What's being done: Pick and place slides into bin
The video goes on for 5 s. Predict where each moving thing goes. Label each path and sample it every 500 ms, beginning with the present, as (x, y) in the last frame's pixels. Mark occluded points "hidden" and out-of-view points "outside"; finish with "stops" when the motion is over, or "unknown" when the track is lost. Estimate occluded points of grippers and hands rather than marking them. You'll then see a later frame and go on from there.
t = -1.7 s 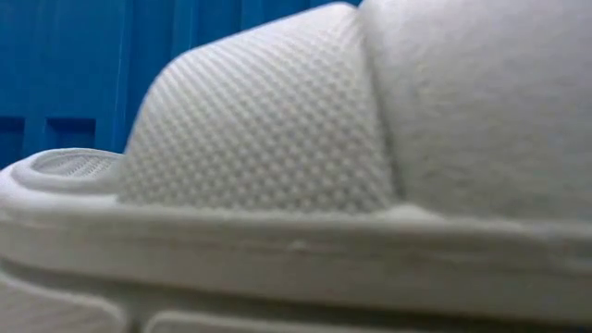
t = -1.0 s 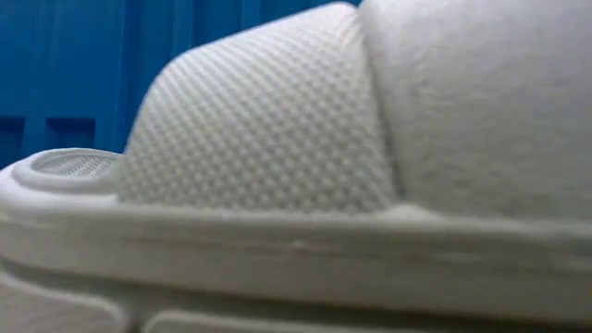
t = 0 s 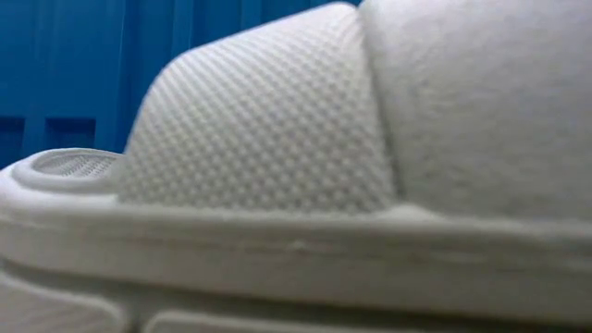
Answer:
white slide sandal: (342, 190) (342, 190) (342, 190) (342, 190) (342, 190) (339, 191) (330, 194) stops
blue plastic bin: (279, 131) (279, 131) (280, 131) (287, 132) (296, 132) stops

